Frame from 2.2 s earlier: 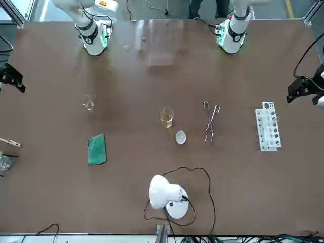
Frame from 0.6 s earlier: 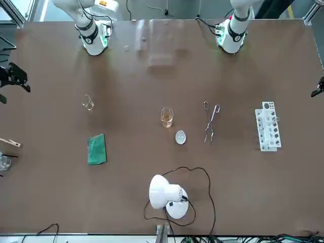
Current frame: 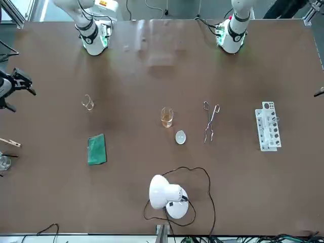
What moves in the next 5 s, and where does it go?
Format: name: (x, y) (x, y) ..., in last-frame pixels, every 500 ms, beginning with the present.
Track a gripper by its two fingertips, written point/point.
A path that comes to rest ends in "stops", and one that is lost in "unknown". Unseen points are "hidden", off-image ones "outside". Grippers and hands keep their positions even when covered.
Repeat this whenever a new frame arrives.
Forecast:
left gripper: (35, 95)/(15, 111) (39, 96)/(25, 115) (44, 93)/(35, 115) (55, 96)/(50, 116) (61, 98)/(58, 116) (69, 98)/(66, 116) (76, 97)/(74, 114) (81, 95)/(79, 112) (84, 96)/(82, 113) (86, 97)/(85, 114) (89, 98)/(88, 115)
right gripper: (314, 96)/(323, 115) (303, 98)/(308, 122) (291, 107)/(296, 129) (285, 109)/(289, 131) (272, 113)/(277, 132) (270, 115)/(272, 131) (268, 116)/(270, 131) (267, 116)/(270, 129) (268, 117)/(270, 127) (268, 119)/(270, 126) (268, 120)/(269, 125)

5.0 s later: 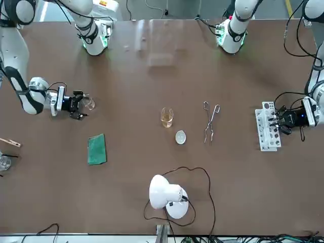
glass test tube: (273, 119) (273, 119) (274, 119) (275, 119) (276, 118) (277, 118) (278, 118) (279, 117) (279, 117) (280, 117) (283, 117)
left gripper: (89, 98)/(88, 115) (90, 96)/(89, 114) (91, 95)/(90, 113) (89, 95)/(88, 113) (87, 96)/(85, 114) (88, 96)/(86, 114) (89, 95)/(87, 113) (91, 94)/(89, 111) (92, 92)/(91, 109) stops
right gripper: (268, 120)/(269, 125) (269, 120)/(270, 125) (270, 119)/(271, 125) (272, 119)/(273, 124) (272, 118)/(274, 123) (273, 117)/(275, 123) (275, 116)/(276, 122) (275, 115)/(277, 121) (276, 115)/(278, 120) (278, 115)/(279, 120) (281, 113)/(282, 119)

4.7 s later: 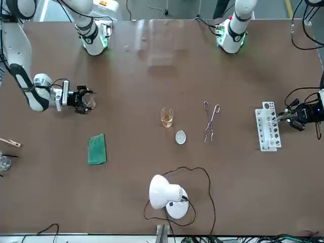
small clear glass beaker: (89, 101) (90, 101) (90, 100) (90, 100) (90, 100) (89, 99) (93, 100) (103, 103) (110, 105) (112, 106) (112, 106)
glass test tube: (281, 117) (284, 117) (268, 119) (253, 120) (239, 121) (229, 121) (214, 123) (199, 124) (194, 125) (187, 127) (183, 125)
left gripper: (94, 92)/(92, 108) (94, 92)/(93, 108) (95, 93)/(93, 107) (95, 94)/(94, 106) (95, 94)/(95, 106) (95, 94)/(94, 106) (99, 95)/(98, 107) (109, 97)/(108, 109) (115, 100)/(114, 112) (117, 102)/(117, 113) (118, 102)/(117, 114)
right gripper: (278, 114)/(280, 120) (282, 112)/(283, 118) (267, 113)/(268, 119) (252, 114)/(252, 120) (238, 115)/(238, 122) (227, 117)/(226, 123) (212, 120)/(212, 127) (196, 122)/(197, 128) (191, 122)/(192, 128) (183, 124)/(184, 129) (178, 122)/(179, 127)

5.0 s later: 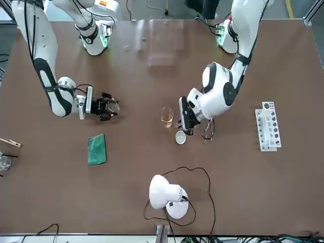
glass test tube: (183, 125) (183, 123) (183, 121) (183, 119) (183, 117) (183, 115) stops
right gripper: (178, 122)/(179, 127) (178, 120)/(180, 126) (178, 119)/(180, 124) (178, 117)/(180, 123) (178, 115)/(180, 121) (178, 113)/(179, 119) (177, 112)/(179, 118) (176, 111)/(178, 118) stops

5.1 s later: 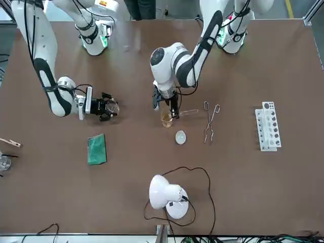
glass test tube: (184, 113) (184, 114) (183, 114) (182, 114) (182, 114) (182, 113) (182, 113) (181, 112) (182, 112) (192, 119) (213, 126)
right gripper: (175, 112)/(176, 118) (175, 113)/(176, 118) (173, 113)/(175, 118) (173, 113)/(174, 118) (173, 113)/(174, 118) (173, 113)/(174, 118) (172, 113)/(173, 118) (171, 112)/(173, 117) (172, 113)/(174, 118) (184, 120)/(186, 126) (207, 128)/(210, 135)

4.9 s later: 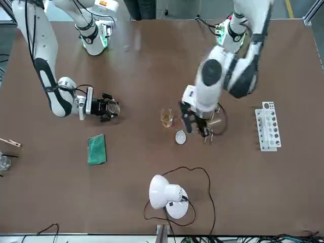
small clear glass beaker: (113, 107) (125, 105) (138, 102) (148, 99) (157, 98) (162, 97) (165, 96) (166, 97) (167, 97) (168, 98) (169, 99)
glass test tube: (208, 125) (237, 131) (261, 131) (271, 123) (274, 114) (280, 114) (284, 115) (282, 113) (282, 112) (282, 114) (282, 115)
left gripper: (118, 103)/(118, 115) (130, 101)/(130, 113) (143, 97)/(142, 110) (154, 94)/(152, 106) (163, 94)/(161, 107) (168, 92)/(166, 105) (171, 91)/(169, 104) (173, 91)/(170, 105) (174, 92)/(171, 105) stops
right gripper: (201, 127)/(205, 135) (231, 131)/(232, 138) (256, 129)/(257, 136) (267, 121)/(267, 127) (271, 110)/(271, 117) (278, 109)/(279, 115) (283, 109)/(284, 115) (282, 108)/(283, 114) (281, 107)/(283, 113) (281, 109)/(283, 115) (281, 111)/(283, 117)

